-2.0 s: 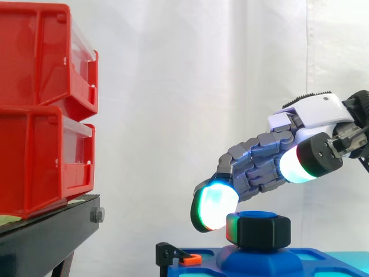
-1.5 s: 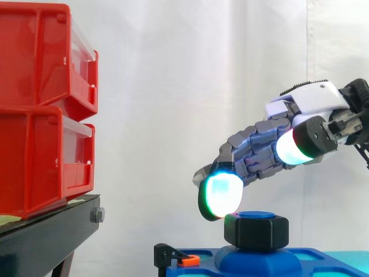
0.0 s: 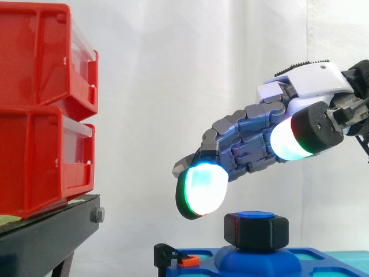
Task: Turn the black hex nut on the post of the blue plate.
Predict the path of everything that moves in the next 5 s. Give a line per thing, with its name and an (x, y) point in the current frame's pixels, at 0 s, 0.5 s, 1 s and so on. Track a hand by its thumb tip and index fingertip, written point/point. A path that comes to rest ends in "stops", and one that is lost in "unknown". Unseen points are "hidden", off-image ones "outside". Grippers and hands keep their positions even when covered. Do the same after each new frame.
five-fingered robot hand: (275, 145)/(199, 212) (263, 160)/(192, 230) (266, 169)/(198, 238) (272, 173)/(206, 238) (275, 170)/(211, 230) (273, 154)/(211, 212) (266, 146)/(203, 207) (263, 158)/(196, 223) (265, 162)/(198, 231) (267, 165)/(203, 230) (270, 169)/(207, 231)

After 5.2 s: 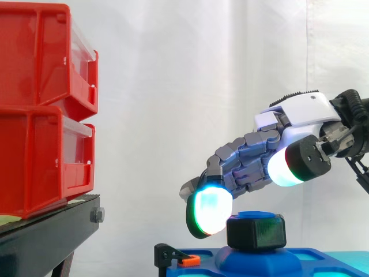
five-fingered robot hand: (272, 171)/(209, 231) (278, 173)/(219, 230) (267, 151)/(206, 212) (256, 129)/(194, 194) (260, 152)/(194, 222) (267, 167)/(202, 236) (271, 175)/(206, 241) (273, 174)/(207, 237) (276, 173)/(210, 233) (274, 155)/(212, 213) (265, 137)/(203, 199)

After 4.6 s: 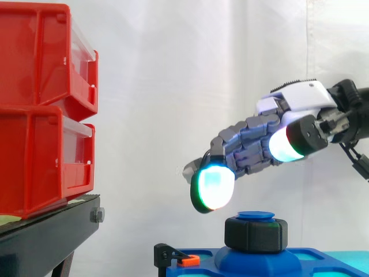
five-fingered robot hand: (273, 148)/(212, 206) (263, 134)/(201, 197) (266, 155)/(197, 225) (267, 181)/(199, 253) (267, 193)/(204, 261) (270, 197)/(208, 260) (270, 195)/(209, 255) (269, 194)/(209, 253) (268, 193)/(209, 252) (267, 191)/(208, 254) (266, 165)/(209, 226)

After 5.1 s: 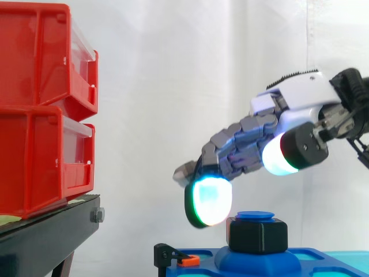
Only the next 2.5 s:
five-fingered robot hand: (266, 159)/(209, 221) (302, 125)/(248, 190) (336, 71)/(282, 137) (362, 66)/(318, 145) (368, 55)/(335, 118) (368, 48)/(323, 92)

